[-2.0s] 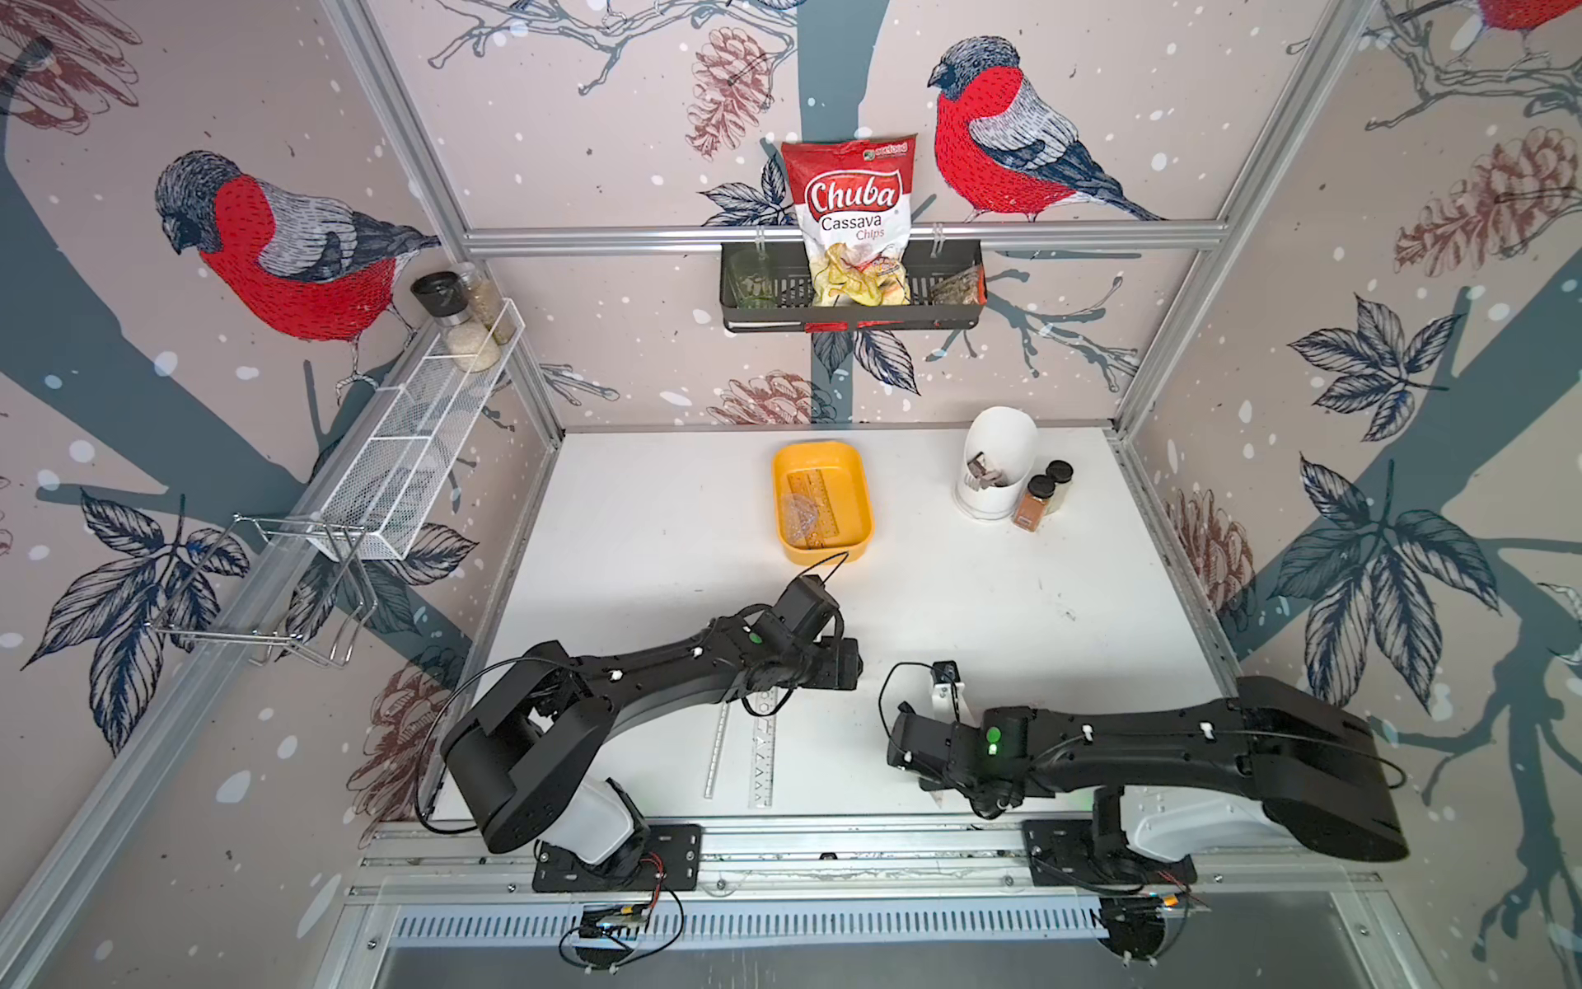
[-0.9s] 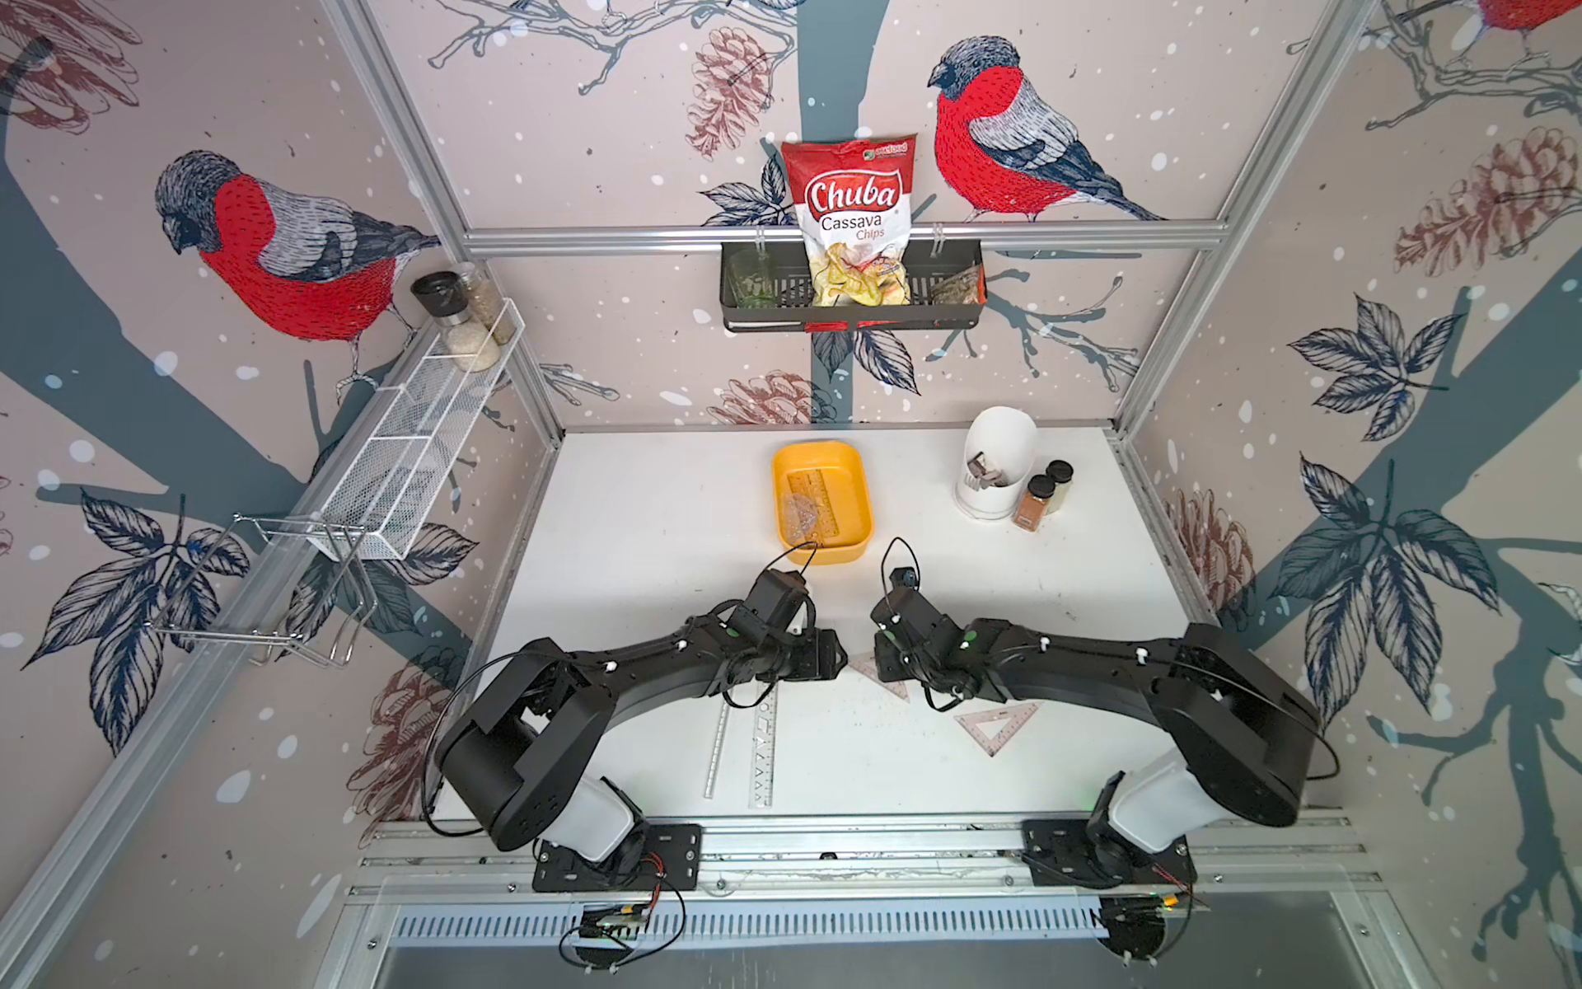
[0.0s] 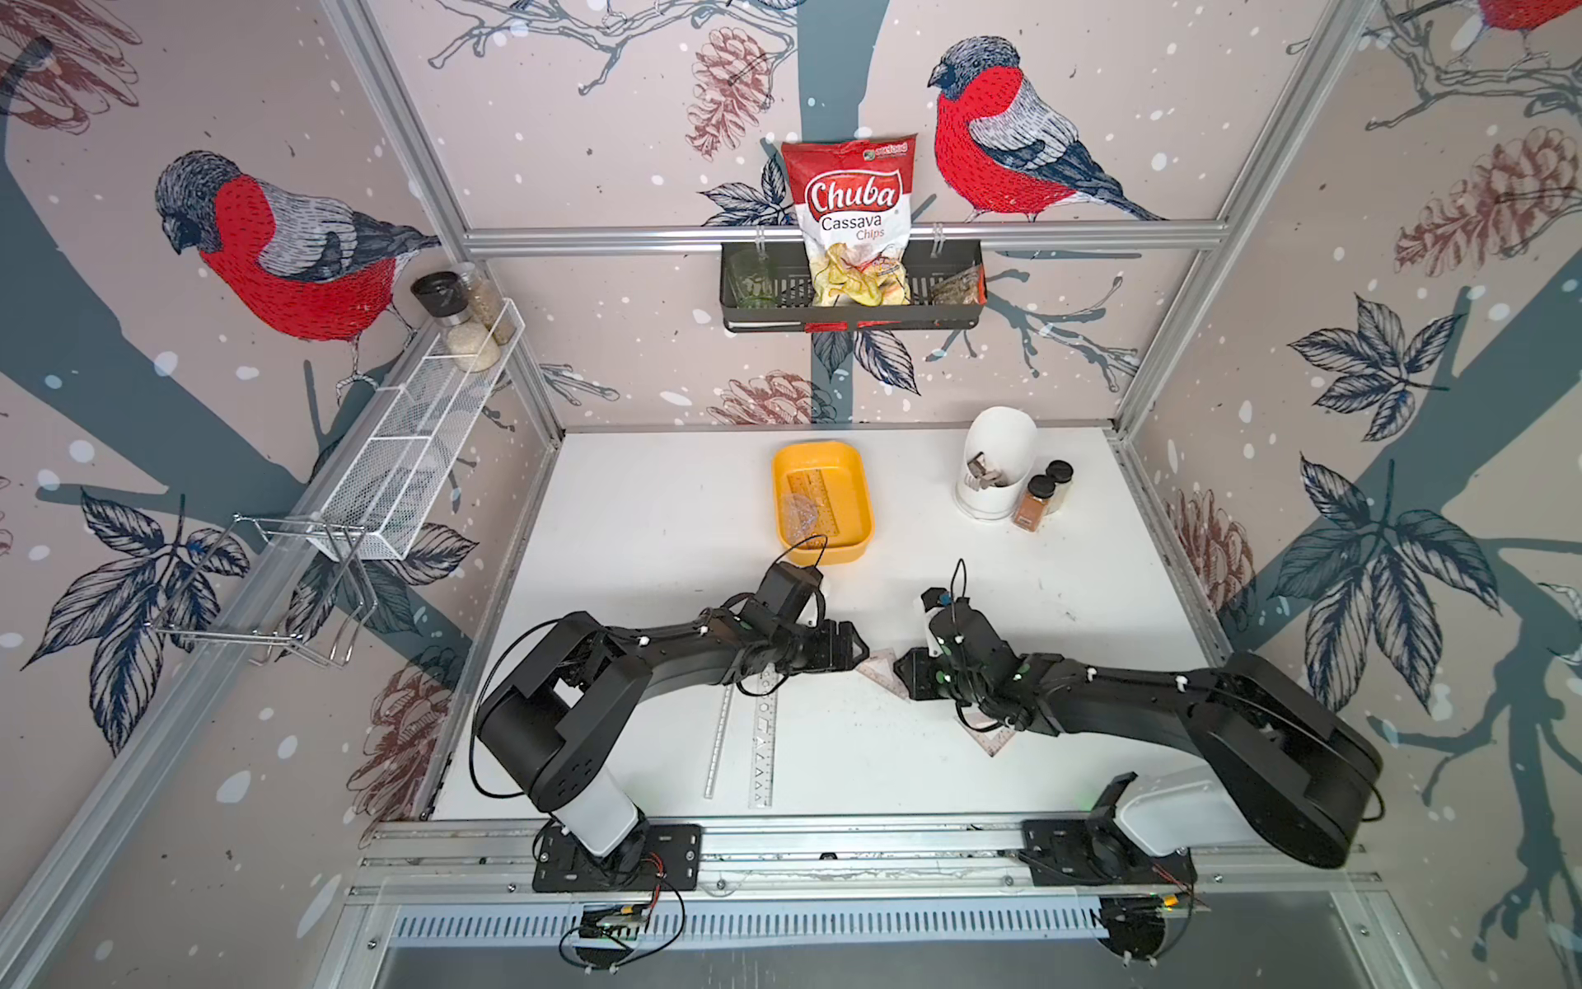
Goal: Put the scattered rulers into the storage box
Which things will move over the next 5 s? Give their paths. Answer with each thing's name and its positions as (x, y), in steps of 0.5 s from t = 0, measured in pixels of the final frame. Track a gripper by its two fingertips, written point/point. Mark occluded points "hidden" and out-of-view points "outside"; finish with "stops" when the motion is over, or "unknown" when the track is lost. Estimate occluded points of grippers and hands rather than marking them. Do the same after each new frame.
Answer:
narrow pink triangle ruler: (880, 675) (880, 675) (882, 677) (880, 677) (875, 677) (877, 615) (879, 605) (861, 571) (830, 519) (817, 502) (813, 502)
robot's left gripper: (826, 657)/(867, 653) (827, 664)/(867, 659) (844, 661)/(880, 657) (860, 668)/(871, 667) (860, 670)/(862, 670) (867, 606)/(869, 606) (873, 602)/(874, 602) (836, 575)/(858, 568) (744, 542)/(782, 535) (736, 554)/(775, 547) (738, 556)/(775, 549)
robot's right gripper: (895, 667)/(903, 667) (890, 668)/(898, 668) (888, 668)/(895, 668) (887, 667)/(894, 667) (898, 655)/(908, 655) (907, 636)/(919, 636) (897, 635)/(902, 634) (877, 593)/(878, 593) (816, 487)/(817, 487) stops

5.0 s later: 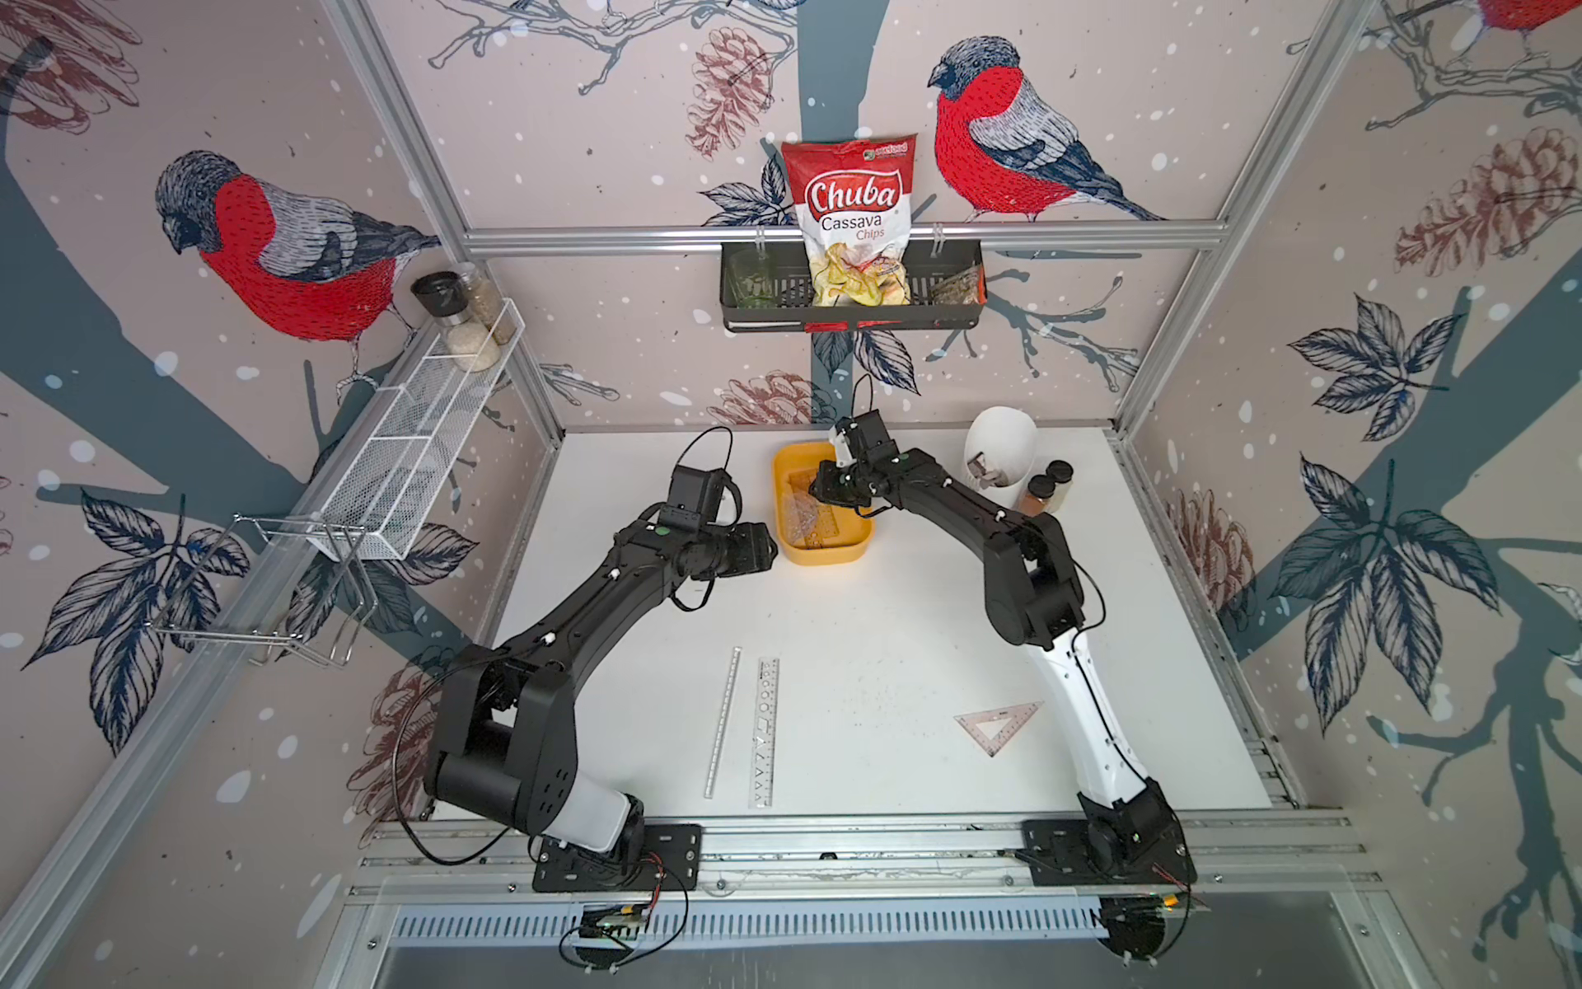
wide pink triangle ruler: (996, 727) (996, 727) (996, 727) (996, 727) (972, 709) (932, 680) (907, 668) (907, 668) (907, 668) (902, 651) (894, 623)
robot's left gripper: (738, 556)/(775, 549) (742, 559)/(779, 553) (821, 624)/(865, 629) (833, 629)/(876, 636) (827, 630)/(870, 636) (820, 634)/(863, 640) (832, 654)/(865, 657) (856, 677)/(886, 679) (864, 683)/(889, 683) (879, 681)/(902, 681) (893, 680)/(902, 680)
robot's right gripper: (808, 488)/(817, 490) (825, 487)/(841, 489) (957, 663)/(983, 670) (1005, 722)/(1032, 736) (998, 711)/(1018, 720) (936, 667)/(950, 668) (923, 656)/(936, 658) (927, 658)/(930, 659) (920, 662)/(922, 662) stops

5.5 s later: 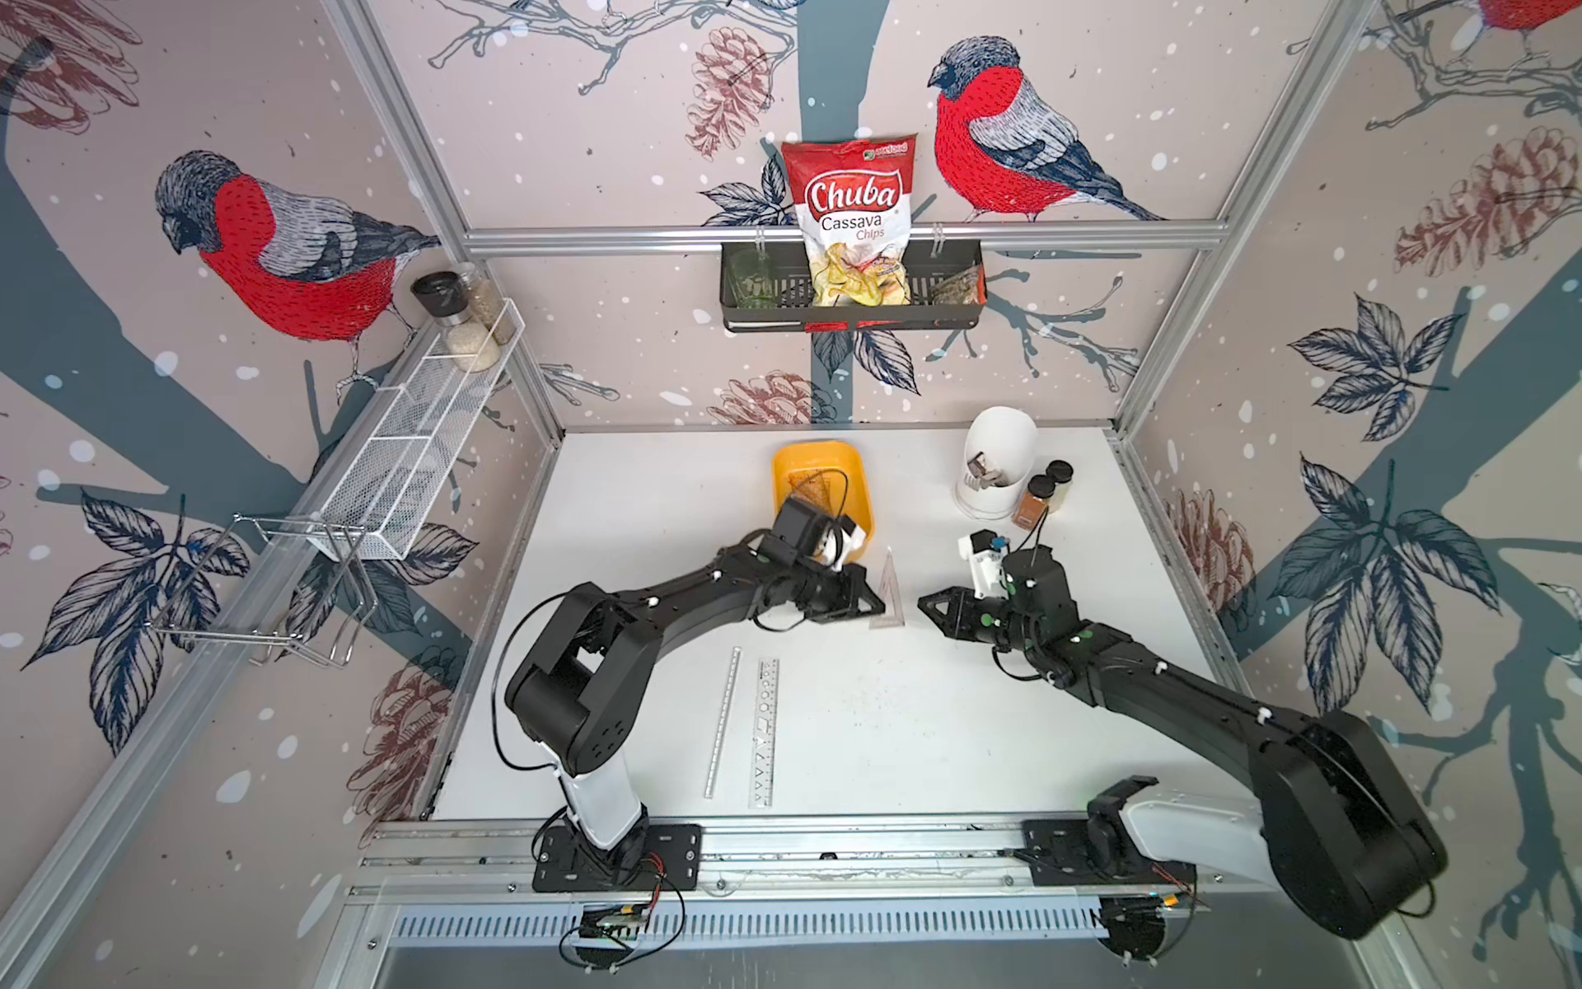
wide pink triangle ruler: (885, 596) (828, 519) stops
thin clear straight ruler: (722, 722) (722, 722) (722, 722) (722, 722) (722, 722) (722, 722) (730, 724) (738, 695) (806, 532) (826, 490) (823, 504)
robot's left gripper: (881, 608)/(883, 608) (841, 519)/(843, 519) (840, 519)/(844, 517) (818, 509)/(844, 502) (727, 619)/(756, 612) (717, 674)/(748, 669) (722, 711)/(741, 709) (728, 696)/(735, 695) (802, 518)/(808, 518) (830, 465)/(836, 465) (833, 485)/(838, 484)
robot's right gripper: (919, 603)/(925, 604) (912, 574)/(917, 575) (913, 572)/(917, 573) (906, 566)/(913, 567) (799, 675)/(825, 666) (828, 668)/(851, 661) (861, 649)/(878, 645) (864, 648)/(880, 644) (890, 619)/(906, 619) stops

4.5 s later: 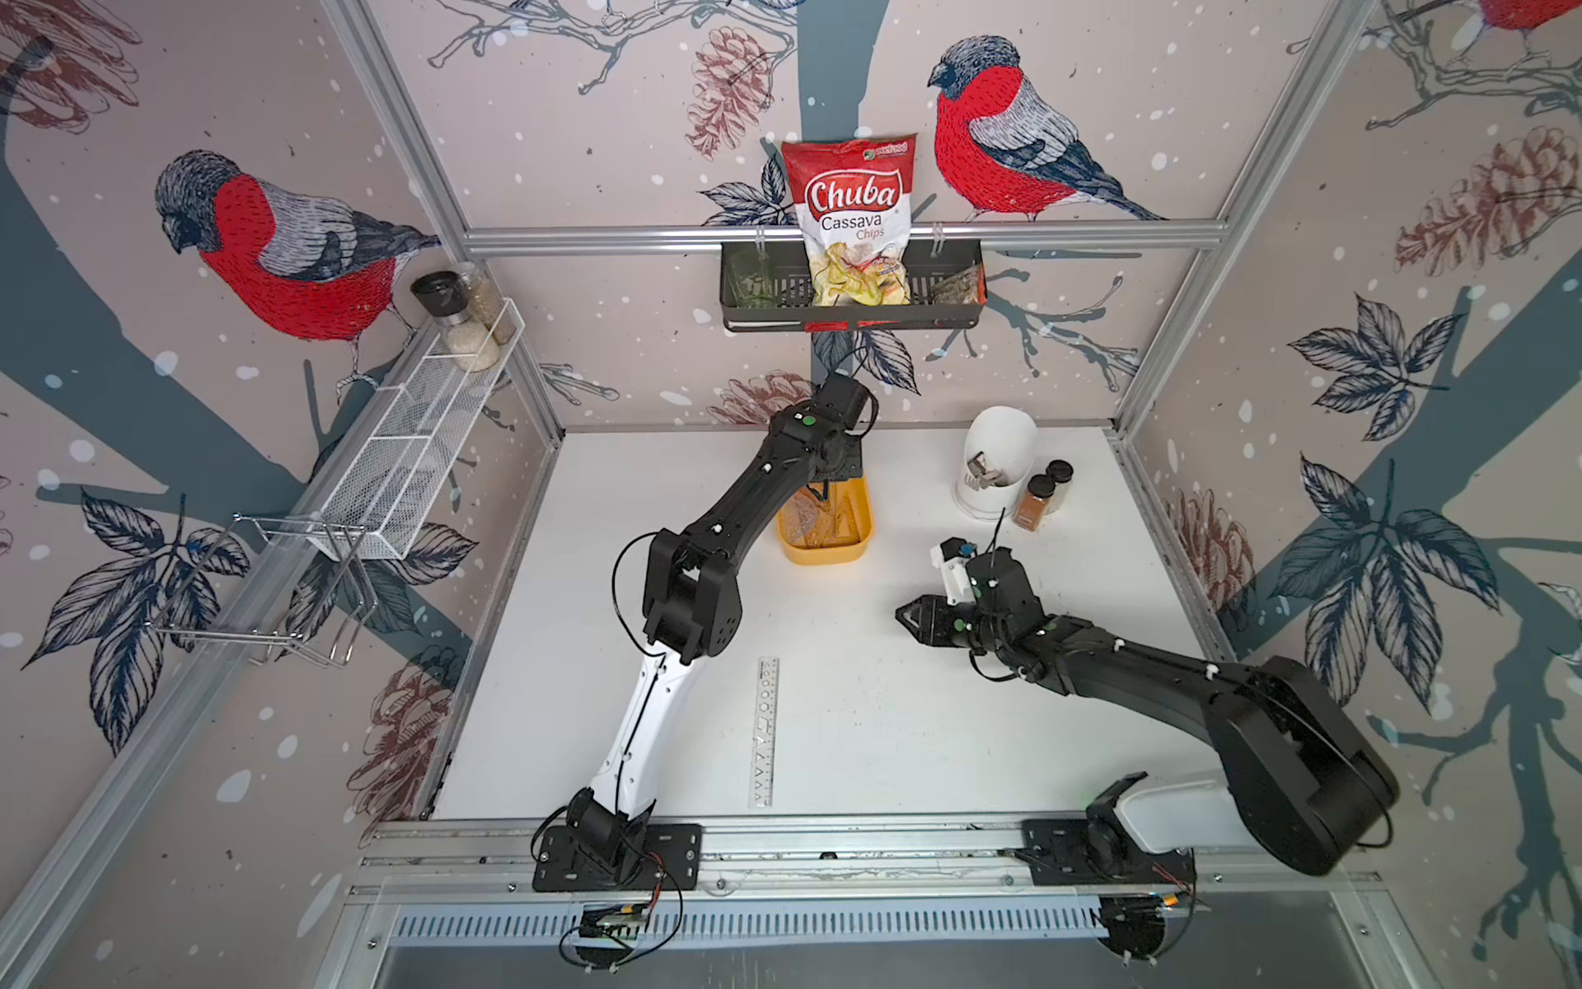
clear stencil ruler: (764, 732) (764, 732) (764, 732) (764, 732) (764, 732) (762, 731) (775, 716) (801, 686) (816, 685) stops
robot's left gripper: (830, 465)/(836, 465) (833, 485)/(838, 484) (840, 503)/(846, 502) (835, 497)/(858, 493) (726, 603)/(753, 596) (683, 637)/(709, 624) (685, 634)/(711, 620) (709, 644)/(733, 632) (766, 679)/(782, 673) (782, 683)/(799, 678) (790, 679)/(807, 674)
robot's right gripper: (897, 614)/(912, 615) (897, 612)/(911, 614) (898, 613)/(912, 615) (889, 612)/(905, 612) (760, 711)/(792, 689) (732, 732)/(773, 710) (764, 699)/(782, 692) (797, 664)/(821, 657) (828, 665)/(832, 664) (822, 670)/(826, 669) (821, 678)/(824, 677)

